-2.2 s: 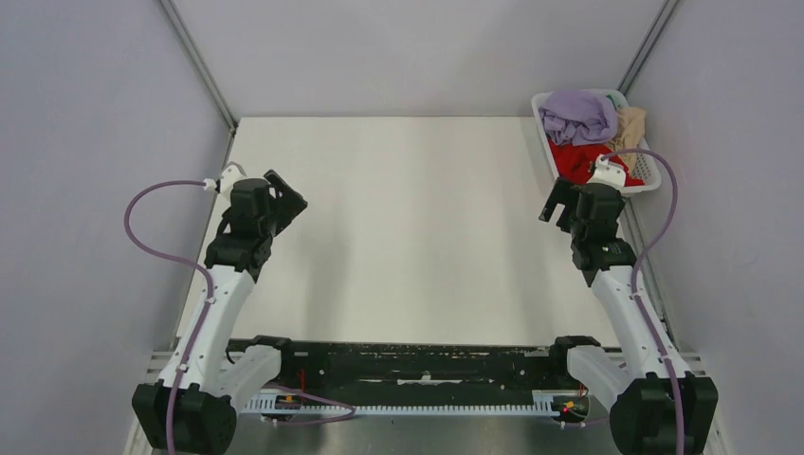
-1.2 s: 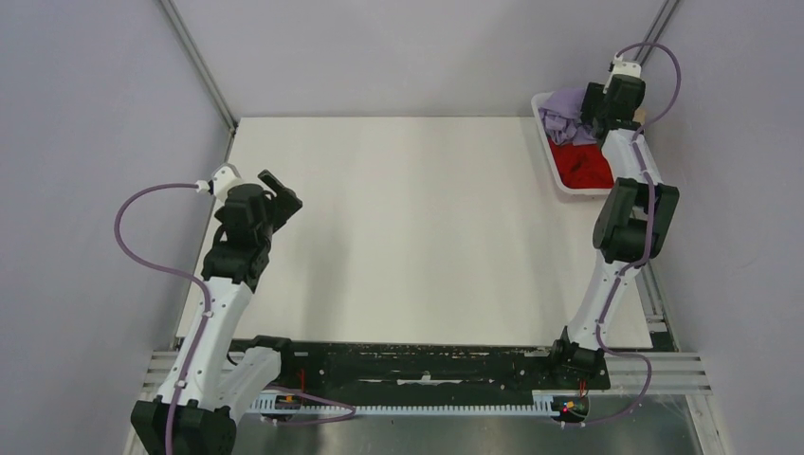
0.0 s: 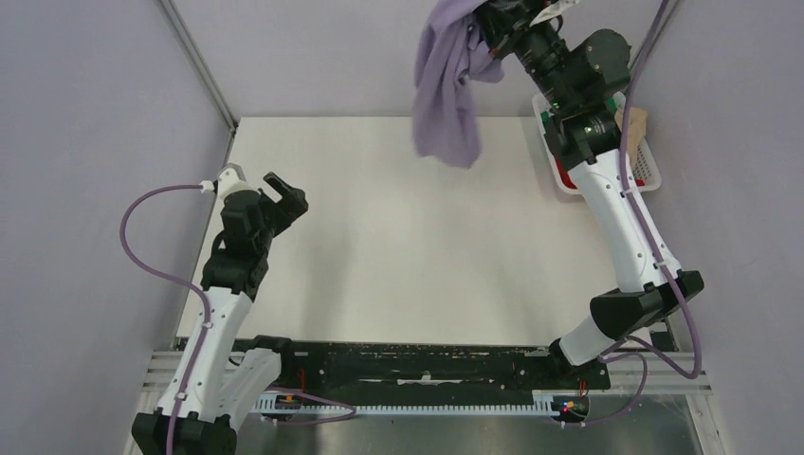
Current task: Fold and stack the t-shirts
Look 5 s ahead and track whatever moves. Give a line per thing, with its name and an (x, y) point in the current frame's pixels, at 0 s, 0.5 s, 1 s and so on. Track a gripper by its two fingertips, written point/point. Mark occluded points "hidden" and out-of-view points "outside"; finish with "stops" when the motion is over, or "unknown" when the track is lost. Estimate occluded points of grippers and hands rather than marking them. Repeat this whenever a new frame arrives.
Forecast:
purple t-shirt: (451, 78) (399, 243) (411, 246) (418, 243) (422, 241) (422, 236) (416, 209) (412, 189) (426, 226) (438, 246) (440, 239)
robot's left gripper: (272, 212)/(300, 191) (276, 243)/(302, 220) (299, 292)/(328, 271) (316, 291)/(336, 277) (327, 268)/(327, 268) (326, 265)/(326, 265) (313, 194)/(313, 194) (243, 171)/(243, 171) (263, 172)/(263, 172) (301, 200)/(321, 191) (286, 189)/(317, 172)
robot's right gripper: outside (459, 174)/(482, 169) (494, 190)/(533, 190) (481, 186)/(515, 182) (433, 166)/(461, 158) (453, 179)/(454, 179) (498, 114)/(498, 114) (577, 92)/(578, 92) (559, 94)/(560, 94) (501, 144)/(510, 143) (508, 139)/(547, 140)

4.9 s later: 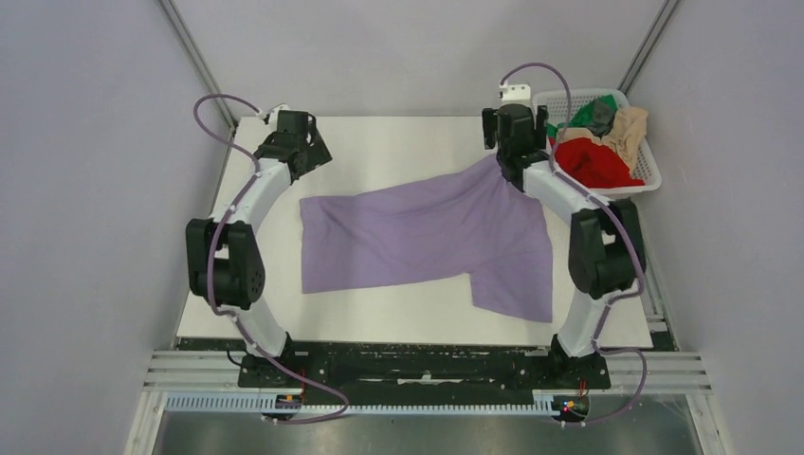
purple t-shirt: (440, 239) (440, 238) (440, 238) (440, 238) (440, 238) (440, 238) (440, 238) (438, 236) (437, 235) (434, 222) (423, 195)
robot's left gripper: (290, 174)/(321, 159) (289, 293)/(319, 273) (298, 300)/(315, 281) (301, 294)/(310, 282) (312, 274)/(312, 274) (311, 276)/(311, 276) (310, 278)/(310, 278) (309, 279)/(309, 279) (309, 281)/(309, 281) (306, 239)/(306, 239) (265, 163)/(265, 163)
robot's right gripper: (500, 131)/(536, 129) (512, 196)/(548, 202) (511, 202)/(547, 209) (511, 202)/(547, 209) (519, 207)/(556, 216) (531, 259)/(569, 267) (538, 314)/(557, 321) (531, 302)/(546, 308) (529, 281)/(529, 281) (537, 231)/(538, 231) (596, 140)/(597, 140)

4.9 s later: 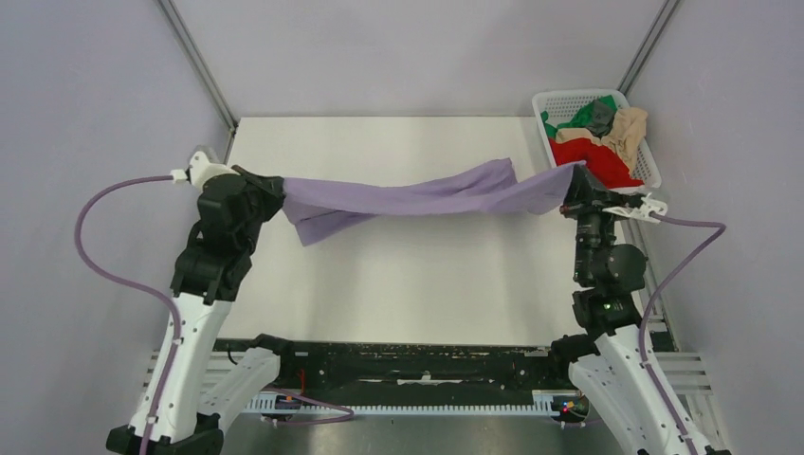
purple t-shirt: (425, 197) (417, 186) (464, 223) (425, 251) (424, 254) (425, 252) (424, 248) (423, 248) (424, 247) (424, 247) (423, 261)
robot's left gripper: (278, 178)/(278, 178) (203, 134)/(203, 134) (150, 148)/(150, 148) (227, 129)/(227, 129) (295, 177)/(295, 177) (311, 160)/(311, 160) (295, 151)/(316, 130) (321, 174)/(346, 154) (334, 219)/(359, 201) (332, 219)/(357, 202) (328, 228)/(353, 210)
robot's right gripper: (577, 164)/(577, 164) (678, 75)/(678, 75) outside (646, 33)/(646, 33) (536, 110)/(536, 110) (513, 117)/(513, 117) (485, 100)/(514, 104) (479, 137)/(509, 140) (464, 166)/(490, 170) (458, 162)/(485, 165) (474, 198)/(503, 204)

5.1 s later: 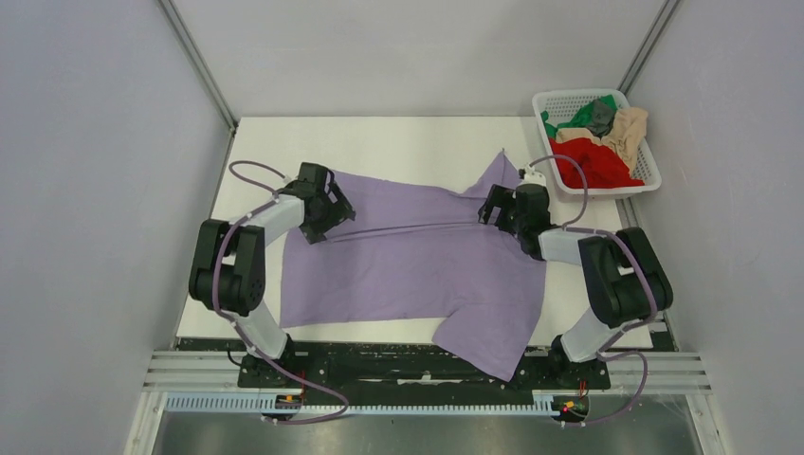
purple t-shirt: (422, 265) (422, 269) (422, 269) (422, 267) (422, 263) (423, 260) (423, 250) (422, 233) (422, 224) stops
robot's left gripper: (325, 238)/(351, 220) (326, 242)/(353, 224) (327, 241)/(354, 223) (327, 243)/(355, 225) (324, 238)/(352, 221) (319, 211)/(348, 196) (319, 193)/(345, 178) (319, 170)/(343, 154) (314, 173)/(337, 155) (288, 262)/(318, 241) (292, 312)/(305, 295)
robot's right gripper: (480, 211)/(510, 218) (473, 190)/(503, 197) (462, 197)/(491, 203) (426, 146)/(450, 152) (423, 133)/(449, 135) (481, 194)/(513, 197) (485, 177)/(515, 180) (478, 140)/(506, 144) (481, 145)/(509, 150) (508, 179)/(544, 184) (506, 196)/(540, 201)

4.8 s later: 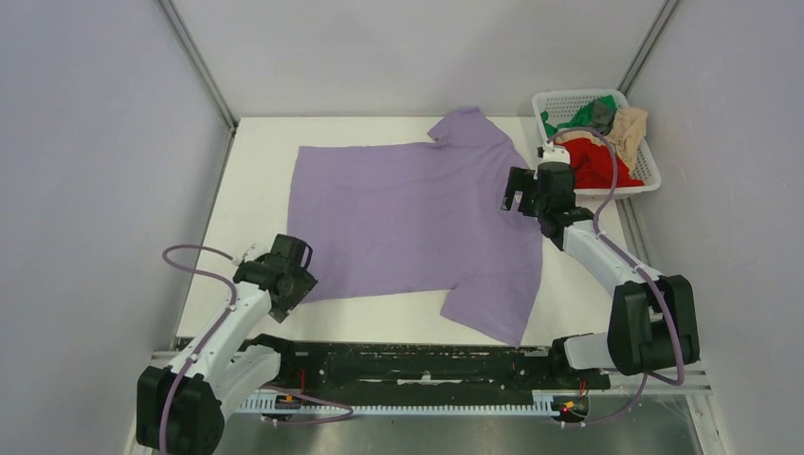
purple t-shirt: (422, 224) (422, 224) (422, 224) (422, 224) (422, 224) (421, 218) (418, 206) (415, 195) stops
robot's left gripper: (287, 311)/(307, 288) (293, 309)/(301, 296) (291, 292)/(291, 292) (294, 283)/(294, 283) (294, 284)/(294, 284) (293, 282)/(293, 282) (294, 256)/(294, 256) (296, 221)/(296, 221) (282, 232)/(301, 207) (280, 211)/(301, 183) (295, 246)/(318, 221)
robot's right gripper: (506, 196)/(541, 201) (505, 196)/(540, 200) (484, 212)/(520, 210) (468, 320)/(492, 300) (485, 331)/(496, 324) (500, 307)/(500, 307) (504, 245)/(504, 245) (499, 199)/(499, 199) (481, 173)/(483, 172) (464, 172)/(496, 162) (439, 208)/(467, 204)

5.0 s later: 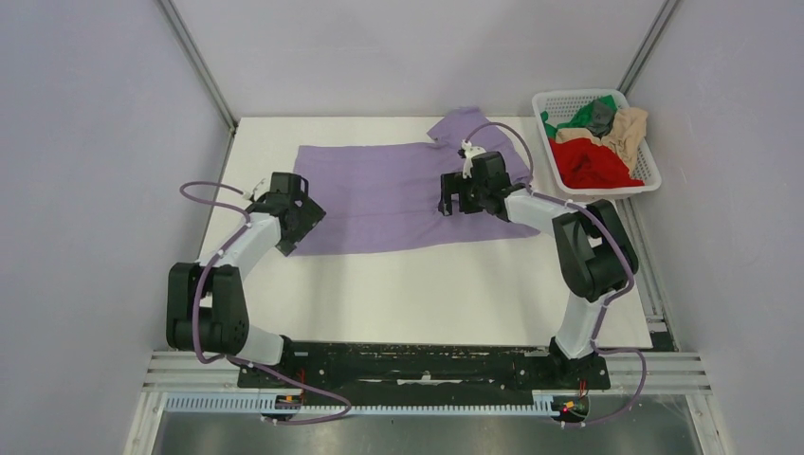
purple t-shirt: (412, 191) (412, 191) (412, 191) (420, 209) (428, 235) (430, 248) stops
robot's left gripper: (295, 244)/(318, 219) (291, 255)/(314, 230) (303, 234)/(325, 210) (308, 236)/(329, 213) (301, 283)/(323, 257) (293, 251)/(317, 225) (305, 184)/(328, 169) (313, 189)/(325, 182) (316, 198)/(316, 198) stops
robot's right gripper: (440, 208)/(469, 203) (414, 188)/(440, 184) (438, 188)/(468, 183) (472, 228)/(504, 228) (482, 272)/(515, 272) (477, 233)/(511, 231) (475, 157)/(507, 158) (478, 150)/(509, 151) (475, 150)/(503, 151) (493, 157)/(498, 157) (502, 162)/(502, 162)

